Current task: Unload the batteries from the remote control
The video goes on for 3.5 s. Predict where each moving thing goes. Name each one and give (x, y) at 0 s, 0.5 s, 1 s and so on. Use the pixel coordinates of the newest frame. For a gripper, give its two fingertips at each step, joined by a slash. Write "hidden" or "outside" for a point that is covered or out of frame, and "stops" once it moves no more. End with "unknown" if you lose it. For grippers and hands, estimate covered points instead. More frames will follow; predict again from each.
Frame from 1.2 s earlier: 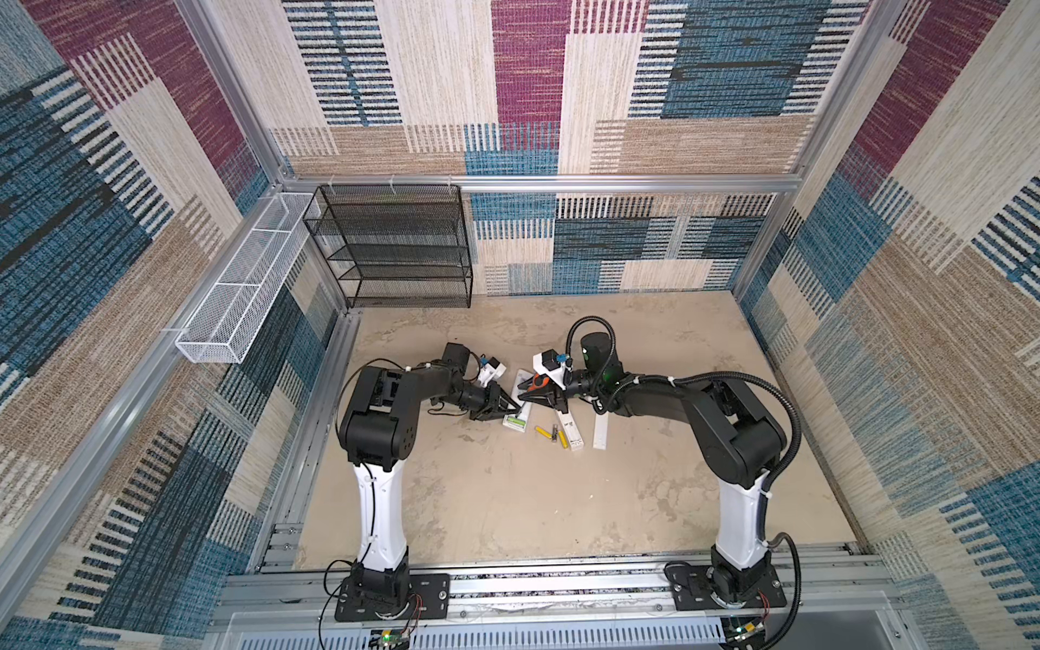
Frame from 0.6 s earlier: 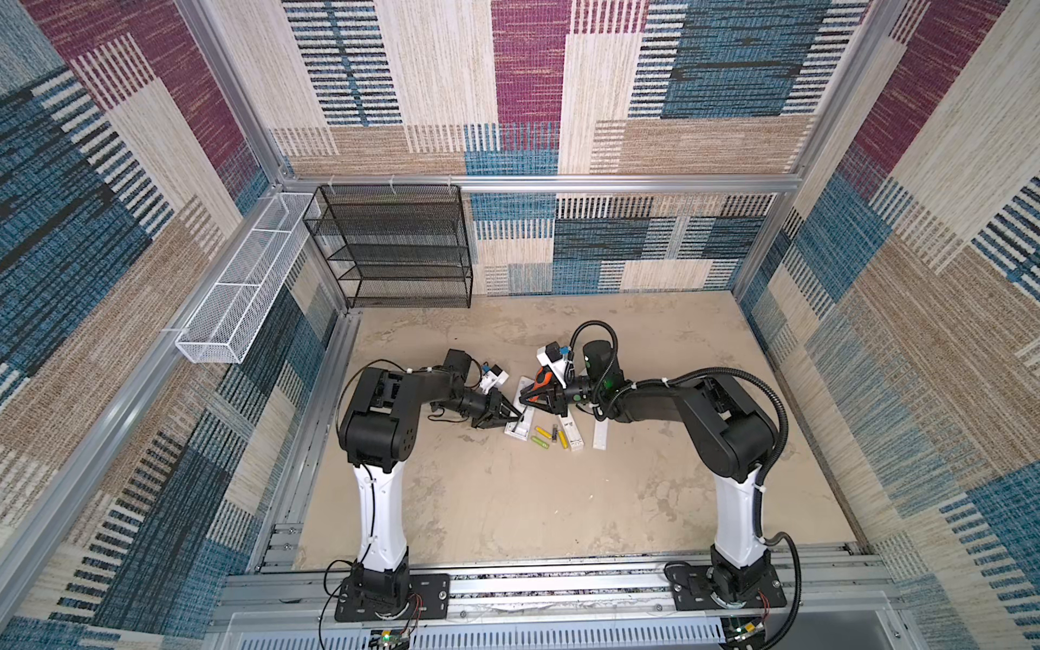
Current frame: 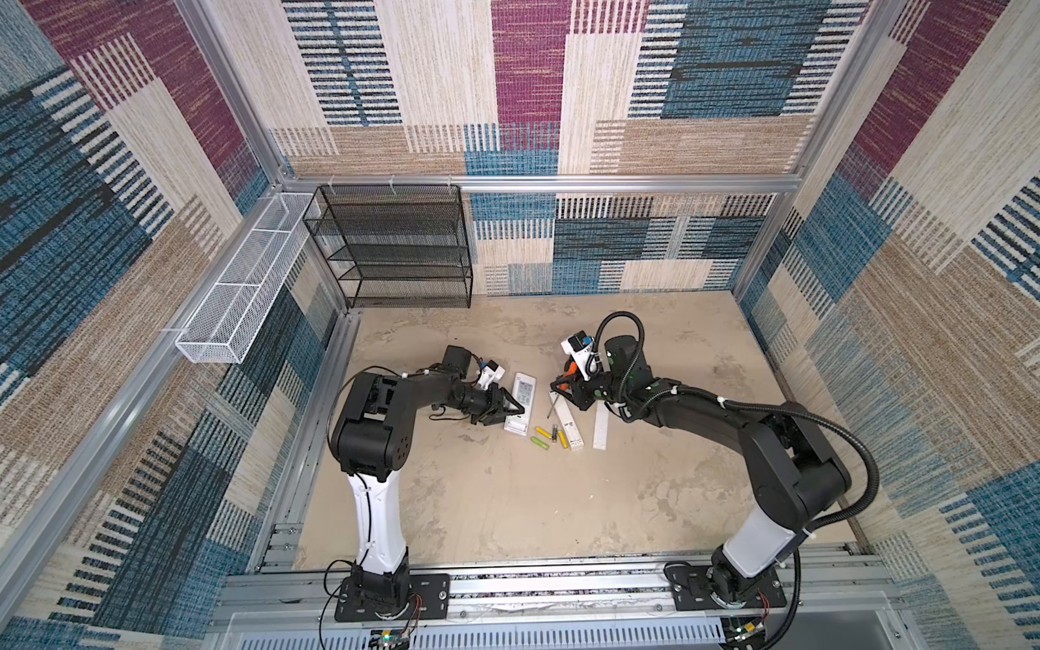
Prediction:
orange-handled screwdriver: (562, 387) (645, 388) (646, 420) (648, 432) stops
robot's left gripper: (515, 417)/(523, 411) (500, 414)/(524, 401) (485, 409)/(514, 399) (460, 389)/(495, 384) (380, 396)/(424, 395) (382, 406)/(422, 402) (391, 385)/(430, 383) (398, 388)/(436, 388)
robot's right gripper: (551, 386)/(557, 381) (635, 390)/(643, 391) (636, 424)/(650, 426) (640, 394)/(663, 397) (672, 382)/(716, 385) stops

